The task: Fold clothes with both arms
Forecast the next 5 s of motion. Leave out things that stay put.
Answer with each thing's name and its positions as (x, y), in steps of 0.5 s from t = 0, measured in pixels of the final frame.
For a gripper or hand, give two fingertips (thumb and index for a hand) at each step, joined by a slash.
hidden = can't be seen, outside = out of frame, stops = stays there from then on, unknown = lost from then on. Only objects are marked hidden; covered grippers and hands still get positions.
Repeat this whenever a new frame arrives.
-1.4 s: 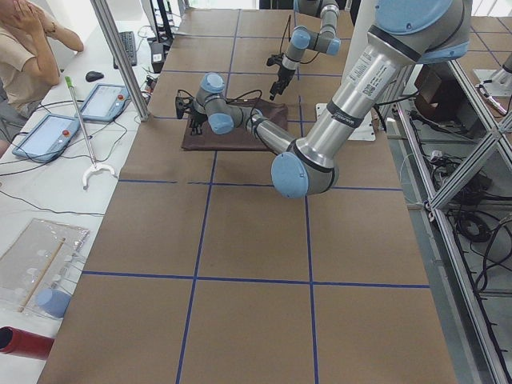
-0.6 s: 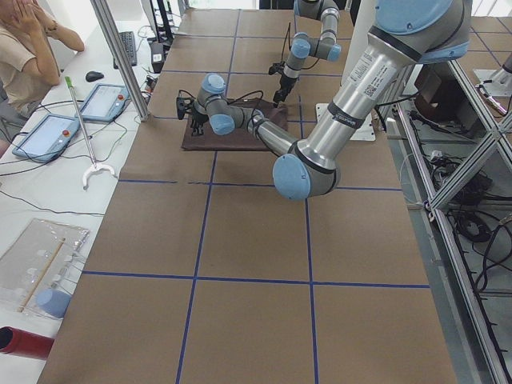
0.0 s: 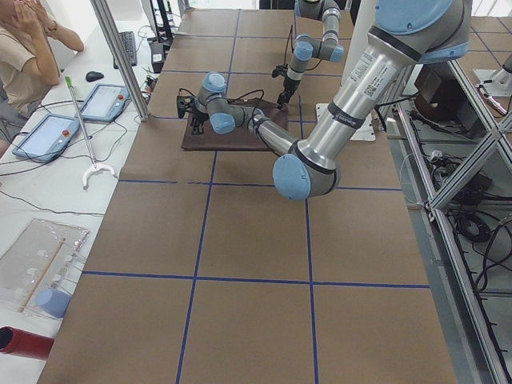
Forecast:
human hand on the left: (18, 11)/(21, 2) (22, 12)/(25, 4) (25, 13)/(29, 5) (28, 14)/(33, 6) (31, 15)/(39, 8) (34, 16)/(44, 9) (36, 23)/(47, 21) (38, 30)/(49, 32) (37, 31)/(48, 34) (35, 28)/(45, 28) (32, 25)/(42, 22)
human hand on the right: (29, 11)/(23, 3) (31, 12)/(26, 4) (33, 12)/(28, 4) (35, 13)/(31, 5) (39, 15)/(33, 8) (42, 18)/(35, 11) (44, 23)/(37, 18) (45, 27)/(38, 25) (45, 28)/(38, 26) (43, 26)/(36, 24) (41, 24)/(34, 21)
robot's left gripper: (193, 134)/(193, 126) (195, 135)/(194, 127) (195, 135)/(194, 127) (195, 135)/(195, 127) (195, 135)/(195, 127) (201, 132)/(200, 124) (235, 125)/(233, 115) (276, 131)/(272, 121) (293, 142)/(287, 133) (296, 146)/(290, 138) (295, 146)/(291, 140)
robot's right gripper: (280, 109)/(286, 103) (279, 109)/(284, 104) (277, 109)/(282, 104) (277, 109)/(282, 105) (279, 108)/(279, 107) (279, 105)/(279, 105) (283, 100)/(283, 100) stops

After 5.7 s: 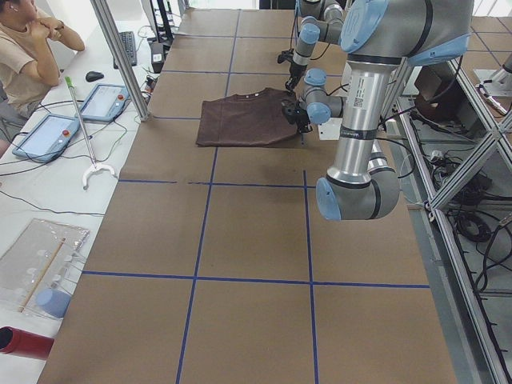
dark brown T-shirt: (249, 118) (245, 119) (240, 119) (236, 119) (233, 120) (229, 120) stops
human hand on the left: (30, 26)/(40, 22) (31, 26)/(41, 23) (32, 26)/(41, 23) (32, 26)/(42, 24) (33, 26)/(42, 24) (33, 27)/(43, 25) (35, 30)/(46, 30) (37, 34)/(51, 38) (35, 30)/(47, 32) (33, 27)/(43, 25) (39, 35)/(47, 33)
human hand on the right: (42, 26)/(34, 22) (42, 25)/(34, 22) (42, 25)/(34, 22) (43, 25)/(35, 22) (43, 25)/(35, 22) (43, 25)/(36, 23) (45, 28)/(42, 30) (47, 32)/(51, 41) (45, 28)/(45, 33) (43, 25)/(38, 25) (44, 33)/(38, 33)
robot's left gripper: (298, 134)/(298, 133) (290, 113)/(290, 113) (253, 110)/(253, 110) (227, 116)/(227, 116) (198, 133)/(197, 129) (195, 134)/(194, 121) (187, 150)/(189, 136) (169, 195)/(178, 179) (186, 221)/(195, 202) (199, 221)/(211, 196) (203, 217)/(214, 192)
robot's right gripper: (289, 95)/(289, 95) (286, 81)/(286, 81) (255, 81)/(256, 81) (233, 88)/(233, 88) (205, 95)/(207, 94) (192, 81)/(203, 77) (200, 43)/(208, 38) (220, 8)/(223, 1) (237, 5)/outside stops

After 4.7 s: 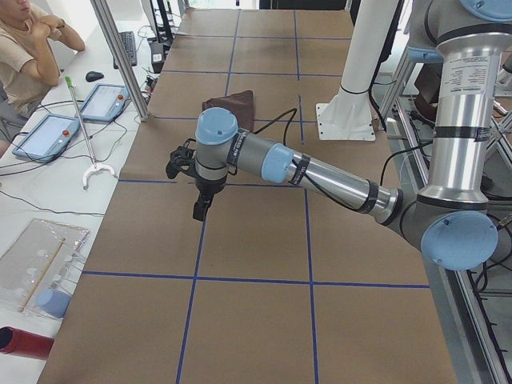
human hand on the left: (33, 26)/(42, 22) (43, 40)/(50, 40) (54, 55)/(59, 57) (64, 70)/(68, 75) stops
human hand on the right: (42, 23)/(35, 22) (45, 38)/(40, 40) (48, 53)/(45, 57) (50, 68)/(49, 75) (47, 69)/(45, 76) (44, 69)/(40, 76) (49, 70)/(47, 77) (53, 71)/(53, 78) (52, 70)/(51, 77) (51, 66)/(49, 73) (50, 64)/(48, 70)
robot's left gripper: (201, 218)/(213, 194) (204, 216)/(215, 192) (193, 225)/(203, 200) (208, 254)/(215, 228) (211, 261)/(219, 234) (214, 262)/(222, 236) (219, 261)/(227, 234) (217, 254)/(225, 228) (221, 261)/(228, 234) (225, 268)/(231, 240) (232, 280)/(236, 252)
robot's right gripper: (239, 6)/outside (241, 6)/outside (239, 8)/(241, 1) (243, 11)/(245, 3) (246, 11)/(248, 4) (247, 12)/(250, 5) (253, 13)/(256, 6) (257, 14)/(260, 8) (257, 14)/(260, 8) (256, 15)/(259, 9) (254, 16)/(256, 10)

